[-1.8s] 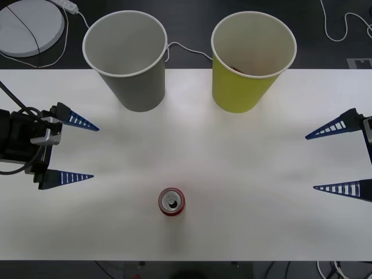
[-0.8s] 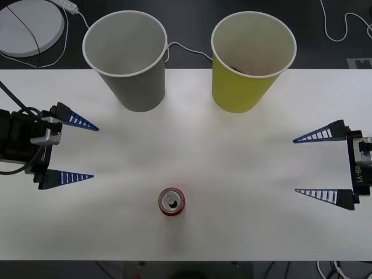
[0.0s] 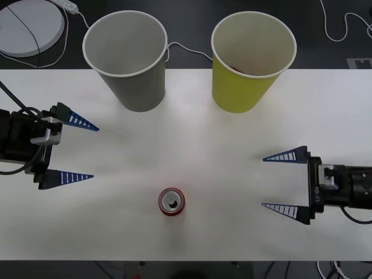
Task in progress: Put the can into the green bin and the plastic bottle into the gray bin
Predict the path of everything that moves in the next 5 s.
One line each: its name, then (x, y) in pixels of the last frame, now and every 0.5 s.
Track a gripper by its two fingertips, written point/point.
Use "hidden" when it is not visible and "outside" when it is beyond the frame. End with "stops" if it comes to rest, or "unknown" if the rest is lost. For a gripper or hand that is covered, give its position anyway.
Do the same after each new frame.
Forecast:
red soda can: (172, 202) (172, 202) (172, 202) (172, 202) (172, 202) (172, 202) (170, 200) (170, 198) (184, 189) (211, 172) (240, 157)
robot's right gripper: (263, 204)/(263, 163) (237, 209)/(239, 169) (210, 216)/(214, 176) (192, 221)/(196, 181) (177, 222)/(182, 182) (164, 225)/(170, 185) (161, 216)/(165, 190) (162, 205)/(163, 198) (178, 197)/(179, 189) (208, 179)/(208, 172) (236, 164)/(236, 157)

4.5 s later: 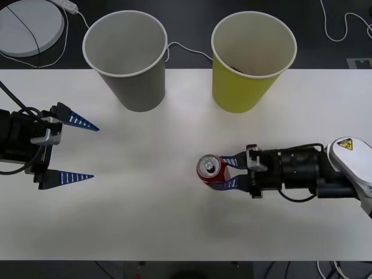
red soda can: (213, 171) (242, 156) (292, 130) (331, 101) (318, 59) (285, 32) (267, 25) (255, 46) (243, 76) stops
robot's right gripper: (210, 178)/(210, 171) (238, 163)/(239, 156) (291, 142)/(293, 136) (327, 107)/(330, 103) (307, 66)/(310, 61) (275, 39)/(279, 35) (256, 33)/(260, 28) (255, 38)/(270, 20) (259, 42)/(280, 15) (281, 59)/(298, 27) (304, 91)/(311, 52)

